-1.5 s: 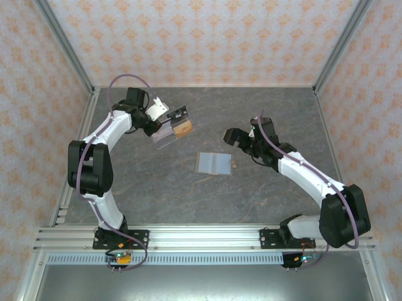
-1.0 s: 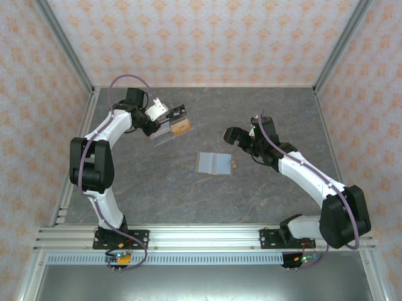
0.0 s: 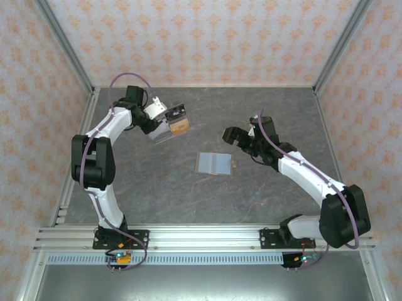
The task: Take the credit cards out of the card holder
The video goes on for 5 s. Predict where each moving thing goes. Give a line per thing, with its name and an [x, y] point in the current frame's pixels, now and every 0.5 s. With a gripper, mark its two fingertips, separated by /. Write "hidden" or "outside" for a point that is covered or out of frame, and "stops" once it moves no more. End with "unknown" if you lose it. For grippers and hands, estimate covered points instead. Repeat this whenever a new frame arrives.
white card with black stripe: [158, 129] [159, 130] [159, 130] [160, 131] [160, 130] [162, 134] stops
robot's left gripper: [154, 124]/[156, 126] [153, 122]/[156, 125] [140, 126]/[153, 126] [142, 138]/[149, 136] [146, 140]/[151, 138] [151, 145]/[156, 144] [150, 145]/[156, 143] [154, 134]/[161, 132] [153, 128]/[160, 127] stops
robot's right gripper: [226, 135]/[243, 143] [225, 135]/[241, 143] [220, 138]/[237, 146] stops

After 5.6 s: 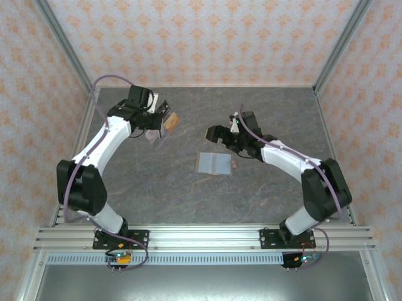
white card with black stripe: [163, 128] [178, 127] [184, 124] [184, 118] [185, 108] [177, 112] [160, 126] [154, 127] [151, 128] stops
robot's left gripper: [158, 122]/[158, 122] [177, 121]/[177, 121] [175, 119]/[176, 119] [173, 115]/[177, 112] [181, 109]/[183, 106] [173, 108]/[173, 108] [156, 129]/[156, 129] [153, 124]/[153, 124] [153, 128]/[153, 128] [149, 126]/[154, 130] [144, 116]/[154, 119]
robot's right gripper: [208, 135]/[223, 142] [183, 122]/[190, 127] [184, 121]/[185, 122] [187, 114]/[187, 114] [190, 103]/[190, 103] [198, 108]/[206, 120] [214, 128]/[227, 138] [216, 129]/[230, 138] [216, 130]/[231, 139] [216, 130]/[231, 139] [213, 143]/[229, 149]

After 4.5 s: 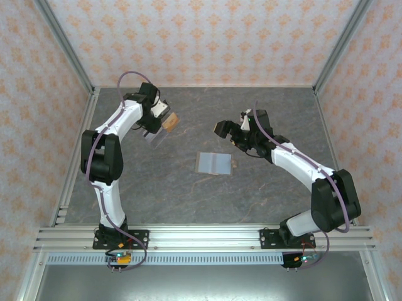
robot's left gripper: [149, 126]/[154, 130] [144, 116]/[154, 119] [153, 138]/[163, 136] [184, 152]/[188, 151] [199, 164]/[202, 163] [200, 163]/[203, 162] [206, 160]/[206, 160] [212, 163]/[212, 163] [197, 148]/[204, 147] [116, 140]/[139, 129] [99, 158]/[122, 148]
robot's right gripper: [216, 130]/[231, 139] [213, 143]/[229, 149] [208, 159]/[222, 159] [213, 162]/[226, 162] [215, 162]/[226, 161] [215, 162]/[225, 161] [218, 160]/[225, 161] [218, 160]/[225, 161] [221, 144]/[237, 147] [262, 116]/[287, 125] [295, 133]/[315, 146]

